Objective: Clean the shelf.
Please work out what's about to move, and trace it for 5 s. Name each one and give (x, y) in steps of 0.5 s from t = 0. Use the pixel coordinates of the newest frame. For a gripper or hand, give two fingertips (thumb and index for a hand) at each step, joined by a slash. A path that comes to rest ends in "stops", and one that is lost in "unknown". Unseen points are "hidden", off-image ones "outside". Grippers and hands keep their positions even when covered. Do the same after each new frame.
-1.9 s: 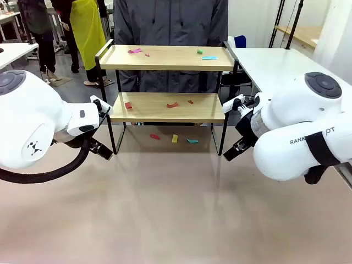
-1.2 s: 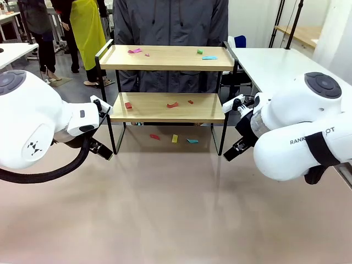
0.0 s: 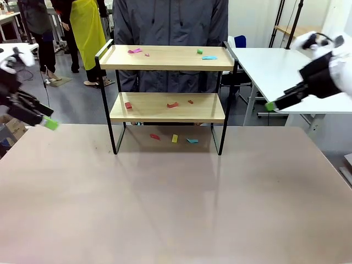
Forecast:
turquoise microfiber duster: hidden hidden hidden hidden hidden hidden hidden hidden hidden (105, 78) (89, 63)
person's hand: outside outside outside outside outside outside outside outside outside (97, 73)/(98, 86) (83, 60)/(84, 78)
robot's left gripper: (57, 128)/(53, 115) (45, 139)/(49, 122) (44, 140)/(48, 123) (36, 136)/(42, 121) (26, 120)/(31, 104) (23, 118)/(27, 103) (15, 112)/(20, 97) stops
robot's right gripper: (285, 95)/(267, 106) (308, 104)/(297, 114) (307, 103)/(296, 113) (321, 103)/(311, 112) (319, 103)/(313, 113) (324, 97)/(318, 107) (324, 90)/(318, 100) stops

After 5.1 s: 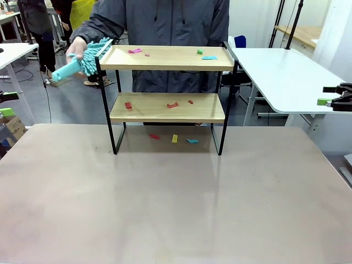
turquoise microfiber duster: (85, 59) (82, 65) (80, 70) (80, 69) stops
person's hand: (79, 57)/(80, 75) (76, 64)/(78, 82) (74, 69)/(76, 87) (73, 69)/(76, 87) (72, 69)/(76, 87) (73, 70)/(76, 89) (71, 69)/(75, 87) (70, 69)/(74, 87) (69, 70)/(74, 88) stops
robot's left gripper: (14, 112)/(19, 97) (14, 112)/(19, 97) (14, 112)/(19, 97) (12, 108)/(15, 93) outside (9, 56)/outside (14, 66)/outside (23, 69)/outside (53, 79)/(24, 70) (62, 84)/(32, 77) (62, 94)/(49, 91)

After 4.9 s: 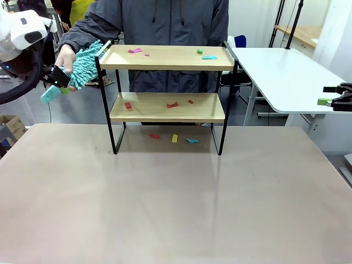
turquoise microfiber duster: (78, 69) (77, 68) (77, 68) (77, 69) (78, 70) (78, 70) (36, 73) (25, 103) (38, 134) (57, 153) (58, 153)
person's hand: (69, 71)/(73, 90) (68, 71)/(73, 89) (69, 71)/(73, 89) (70, 70)/(73, 90) (112, 101)/(105, 106) outside outside outside outside outside outside
robot's left gripper: (64, 93)/(44, 88) (62, 95)/(50, 93) (58, 96)/(54, 95) (58, 94)/(54, 93) (59, 95)/(55, 94) (59, 95)/(55, 94) outside outside outside outside outside

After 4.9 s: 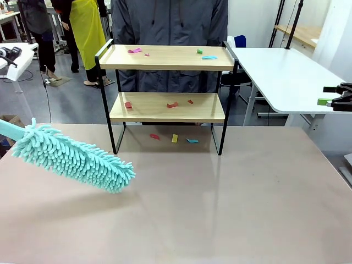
turquoise microfiber duster: (58, 153) (58, 153) (58, 153) (58, 153) (60, 152) (91, 145) (133, 120) (143, 116) (163, 118) (187, 114) (202, 110)
person's hand: outside (159, 76)/(156, 81) (161, 83)/(156, 90) (162, 90)/(156, 98) (162, 90)/(156, 98) (161, 82)/(159, 92) (153, 87)/(148, 95) outside outside outside outside
robot's left gripper: outside outside outside outside outside outside (70, 128)/(68, 126) (88, 135)/(85, 133) (117, 142)/(114, 140) (165, 145)/(161, 144) (187, 139)/(183, 139)

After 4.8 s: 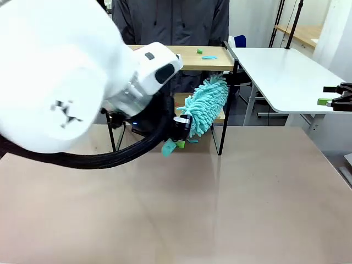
turquoise microfiber duster: (201, 111) (204, 110) (206, 110) (207, 111) (196, 111) (166, 109) (132, 106) (125, 105) (136, 107) (147, 108) (146, 120)
long red paper scrap: (173, 104) hidden hidden hidden hidden hidden hidden hidden hidden (88, 147) (88, 147)
robot's left gripper: (183, 144)/(178, 143) (194, 135)/(190, 135) (204, 138)/(199, 138) (208, 145)/(204, 146) (195, 145)/(191, 145) (167, 141)/(163, 141) (120, 136)/(115, 136) (110, 133)/(105, 132) (121, 129)/(117, 129) (125, 130)/(121, 130) (106, 138)/(103, 138)

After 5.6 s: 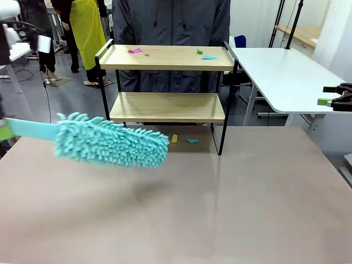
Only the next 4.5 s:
turquoise microfiber duster: (90, 140) (73, 149) (71, 151) (71, 151) (71, 151) (71, 151) (71, 151) (76, 146) (100, 107) (125, 29)
person's hand: outside outside outside (167, 86)/(163, 92) (180, 44)/(177, 49) (185, 37)/(180, 43) (187, 41)/(179, 49) (189, 43)/(180, 49) (189, 43)/(180, 49) outside
robot's left gripper: (3, 138)/(3, 136) outside outside outside outside outside outside outside (4, 106)/(5, 105) outside/(56, 2)

